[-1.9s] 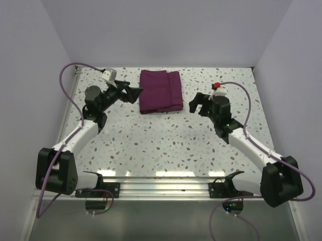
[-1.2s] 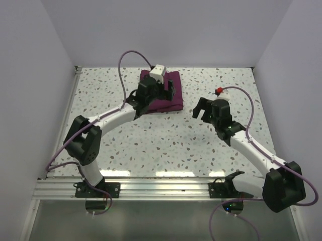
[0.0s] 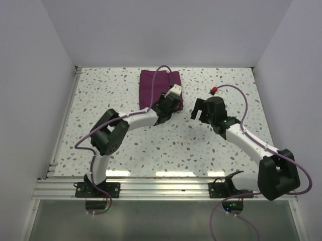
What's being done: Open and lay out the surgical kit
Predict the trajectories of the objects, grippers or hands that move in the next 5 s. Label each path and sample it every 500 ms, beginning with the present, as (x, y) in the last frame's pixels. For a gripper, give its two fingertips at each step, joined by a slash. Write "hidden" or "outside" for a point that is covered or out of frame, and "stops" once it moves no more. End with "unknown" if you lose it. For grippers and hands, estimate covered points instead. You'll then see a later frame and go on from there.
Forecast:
purple cloth wrap: (160, 91) (160, 92) (151, 91) (149, 92) (147, 92) (145, 93) (152, 93) (161, 93) (164, 92) (164, 92) (161, 93)
robot's left gripper: (162, 104)/(168, 107) (160, 97)/(160, 97) (105, 110)/(119, 104) (103, 117)/(117, 108) (105, 119)/(119, 110) (109, 121)/(123, 113) (110, 122)/(124, 115) (111, 120)/(125, 113) (114, 116)/(126, 109) (119, 110)/(119, 110) (109, 108)/(116, 103)
robot's right gripper: (192, 113)/(208, 117) (192, 114)/(207, 118) (188, 116)/(203, 119) (163, 102)/(179, 101) (155, 109)/(168, 106) (163, 104)/(163, 104) (194, 89)/(194, 89) (203, 100)/(217, 104) (203, 94)/(218, 99) (203, 86)/(218, 91) (196, 83)/(209, 87)

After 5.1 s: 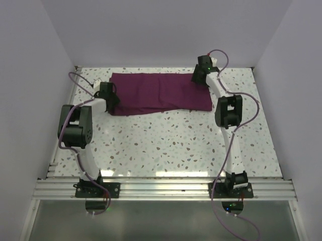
purple cloth wrap: (160, 93) (160, 93) (160, 93) (160, 93) (160, 93) (159, 93) (155, 94) (152, 95) stops
robot's left gripper: (109, 108)/(116, 102) (109, 107)/(116, 102) (109, 107)/(116, 102) (109, 107)/(116, 102) (109, 107)/(116, 102) (106, 111)/(116, 104) (99, 103)/(111, 94) (102, 113)/(113, 105) (103, 117)/(113, 109) (104, 121)/(114, 115) (104, 121)/(114, 114)
robot's right gripper: (197, 81)/(209, 85) (202, 76)/(212, 80) (204, 76)/(204, 76) (204, 77)/(205, 78) (204, 72)/(204, 72) (189, 80)/(189, 80) (187, 87)/(187, 87) (171, 108)/(187, 106) (170, 99)/(184, 97) (169, 100)/(178, 98) (173, 101)/(173, 101)

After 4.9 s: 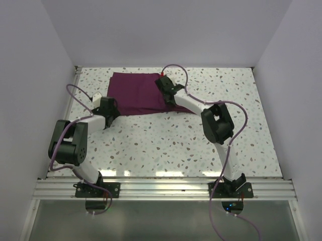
purple cloth wrap: (152, 95) (152, 95) (158, 93) stops
robot's right gripper: (173, 101)/(174, 101) (174, 103)/(174, 103) (194, 77)/(194, 77) (193, 80)/(207, 81) (178, 81)/(192, 81) (174, 102)/(180, 101) (169, 106)/(174, 105) (171, 107)/(175, 106) (171, 107)/(174, 107) (170, 106)/(173, 106) (169, 103)/(172, 102)

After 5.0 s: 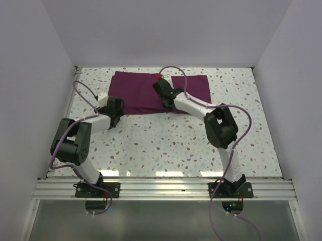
robot's right gripper: (169, 103)/(172, 102) (171, 104)/(174, 103) (172, 104)/(175, 103) (173, 106)/(173, 106) (175, 99)/(175, 99) (196, 77)/(196, 77) (205, 81)/(205, 81) (205, 70)/(217, 75) (200, 73)/(215, 78) (166, 99)/(181, 97) (172, 111)/(183, 109)

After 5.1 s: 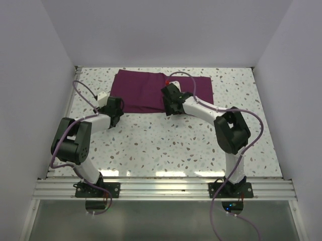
purple cloth wrap: (162, 94) (162, 94) (162, 94) (162, 94) (162, 94) (161, 94) (160, 103) (160, 123) stops
robot's left gripper: (105, 120)/(116, 113) (105, 120)/(116, 113) (105, 120)/(116, 113) (105, 120)/(116, 113) (105, 120)/(116, 113) (102, 116)/(113, 108) (86, 96)/(99, 86) (90, 116)/(104, 107) (101, 136)/(113, 129) (121, 133)/(131, 128) (121, 149)/(132, 143)
robot's right gripper: (171, 112)/(182, 110) (174, 114)/(181, 113) (167, 114)/(179, 109) (175, 112)/(182, 108) (178, 109)/(178, 109) (177, 102)/(177, 102) (209, 133)/(209, 133) (204, 143)/(221, 144) (177, 132)/(194, 130) (177, 134)/(193, 131) (176, 135)/(192, 132)

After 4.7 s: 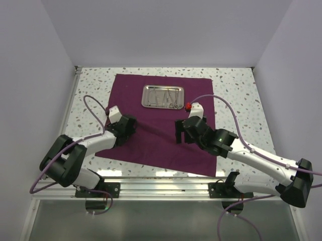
robot's left gripper: (121, 135)/(130, 130) (118, 155)/(130, 149) (122, 128)/(136, 121) (123, 144)/(135, 140) (126, 152)/(138, 148) (127, 131)/(143, 127) (149, 90)/(164, 91) (163, 99)/(172, 101) (170, 94)/(173, 95) (164, 95)/(167, 95) (164, 96)/(165, 96)
robot's right gripper: (176, 134)/(192, 131) (177, 134)/(193, 131) (177, 117)/(193, 117) (188, 94)/(200, 97) (188, 82)/(198, 86) (190, 84)/(201, 88) (194, 81)/(210, 86) (201, 106)/(218, 109) (200, 109)/(216, 112) stops

